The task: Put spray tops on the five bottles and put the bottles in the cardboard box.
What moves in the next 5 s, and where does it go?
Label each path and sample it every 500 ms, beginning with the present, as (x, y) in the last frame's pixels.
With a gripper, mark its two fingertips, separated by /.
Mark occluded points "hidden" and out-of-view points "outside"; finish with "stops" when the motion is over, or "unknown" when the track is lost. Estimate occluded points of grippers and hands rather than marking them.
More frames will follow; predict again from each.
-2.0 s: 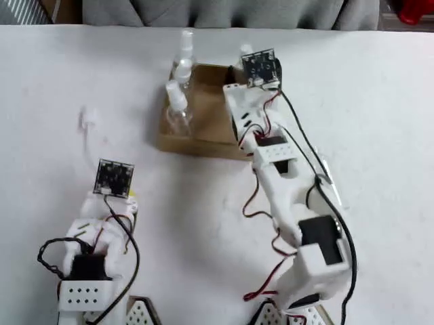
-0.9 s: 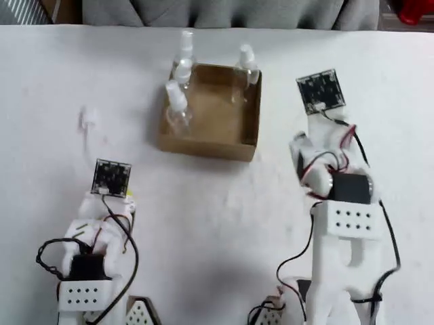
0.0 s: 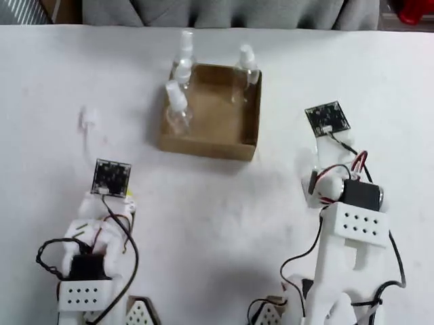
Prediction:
clear plastic bottle: (325, 183) (325, 183) (325, 183) (329, 184) (331, 186) (331, 186) (336, 185) (338, 182) (328, 174) (304, 158) (270, 149)
right gripper: (310, 177)/(352, 180) (310, 181)/(349, 182) (308, 183)/(347, 179) (311, 185)/(345, 176) (314, 186)/(343, 175) (315, 186)/(342, 175) (320, 186)/(348, 175) (322, 182)/(351, 174) (312, 173)/(343, 167) (287, 150)/(321, 145) (254, 136)/(288, 132)

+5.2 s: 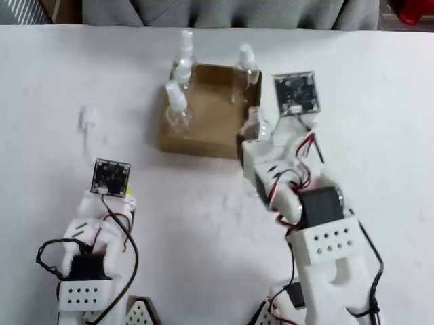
clear plastic bottle: (255, 148) (240, 152) (234, 156) (227, 160) stops
left gripper: (115, 188)/(123, 188) (115, 188)/(123, 188) (102, 183)/(110, 183) (89, 178)/(98, 177) (74, 150)/(85, 148) (63, 122)/(78, 120) (72, 121)/(91, 116) (78, 124)/(98, 119) (83, 128)/(99, 124) (79, 126)/(92, 123) (63, 113)/(76, 110)
right gripper: (239, 135)/(273, 130) (222, 145)/(258, 139) (214, 149)/(250, 141) (207, 153)/(242, 143) stops

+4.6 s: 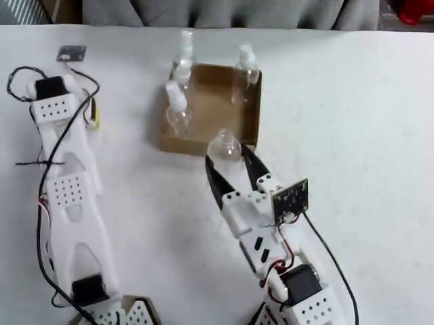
clear plastic bottle: (227, 161) (227, 161) (222, 166) (218, 171) (214, 175) stops
white spray top with tube: hidden hidden hidden hidden (54, 118) (55, 87) (86, 72) (138, 67) (160, 74) (175, 85) (186, 98)
left gripper: (77, 126)/(90, 123) (60, 110)/(73, 107) (53, 111)/(73, 107) (47, 113)/(73, 106) (41, 114)/(73, 106) (41, 85)/(71, 72) (71, 67)/(100, 56) (121, 56)/(150, 50) (144, 63)/(172, 59) (161, 75)/(187, 72) (174, 93)/(200, 89)
right gripper: (206, 155)/(241, 144) (206, 155)/(241, 144) (201, 162)/(235, 149) (196, 169)/(229, 154) (191, 175)/(222, 160) stops

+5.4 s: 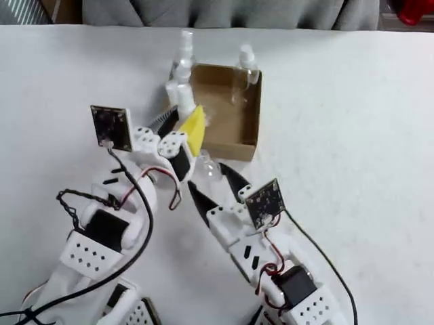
white spray top with tube: (189, 110) (194, 132) (193, 148) (193, 151) (198, 149) (199, 148) (199, 148) (199, 148) (199, 148) (204, 146) (203, 146)
left gripper: (178, 107)/(201, 104) (184, 131)/(207, 129) (182, 146)/(206, 146) (182, 149)/(207, 148) (182, 145)/(219, 153) (173, 138)/(215, 149) (137, 123)/(152, 126) (134, 113)/(140, 114) (159, 120)/(166, 118) (179, 126)/(187, 124) (177, 124)/(185, 122)

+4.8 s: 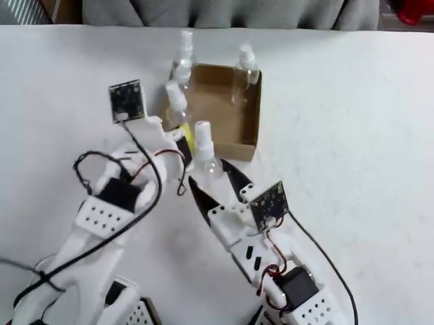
clear plastic bottle: (212, 175) (211, 177) (205, 186) (204, 188) (204, 188) (216, 177) (220, 163) (212, 150) (204, 138) (194, 127) (186, 126)
white spray top with tube: (205, 146) (201, 146) (196, 157) (194, 163) (192, 163) (210, 151) (220, 135) (216, 121) (213, 107) (203, 94) (193, 93)
left gripper: (179, 126)/(187, 124) (174, 121)/(182, 119) (175, 121)/(182, 119) (169, 120)/(177, 118) (156, 116)/(163, 114) (156, 135)/(162, 134) (169, 157)/(175, 158) (183, 171)/(189, 175) (197, 185)/(203, 192) (197, 183)/(205, 194) (190, 175)/(200, 188)
right gripper: (189, 175)/(221, 158) (188, 179)/(219, 161) (181, 189)/(211, 169) (180, 190)/(210, 171) (180, 190)/(210, 171) (195, 177)/(227, 161) (199, 160)/(234, 146) (190, 148)/(229, 132) (181, 136)/(223, 118) (170, 123)/(212, 105) (164, 122)/(203, 104)

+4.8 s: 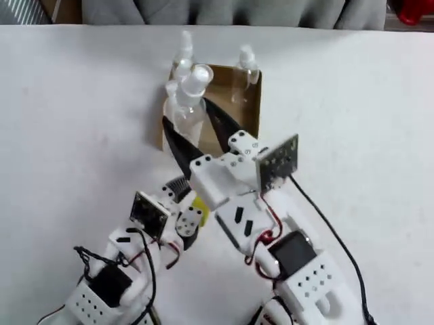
clear plastic bottle: (186, 122) (186, 133) (206, 127) (226, 121) (240, 114) (244, 108) stops
white spray top with tube: (194, 87) (191, 102) (214, 104) (238, 106) (254, 102) (255, 93) (250, 94) stops
left gripper: (192, 176)/(202, 189) (186, 173)/(197, 186) (159, 169)/(168, 177) (132, 165)/(139, 168) (112, 173)/(119, 172) (106, 192)/(114, 192) stops
right gripper: (163, 116)/(204, 97) (165, 131)/(201, 114) (187, 123)/(226, 112) (209, 115)/(250, 109) (226, 106)/(266, 104) (232, 98)/(269, 98) (229, 100)/(264, 100) (225, 98)/(259, 96) (226, 103)/(258, 100) stops

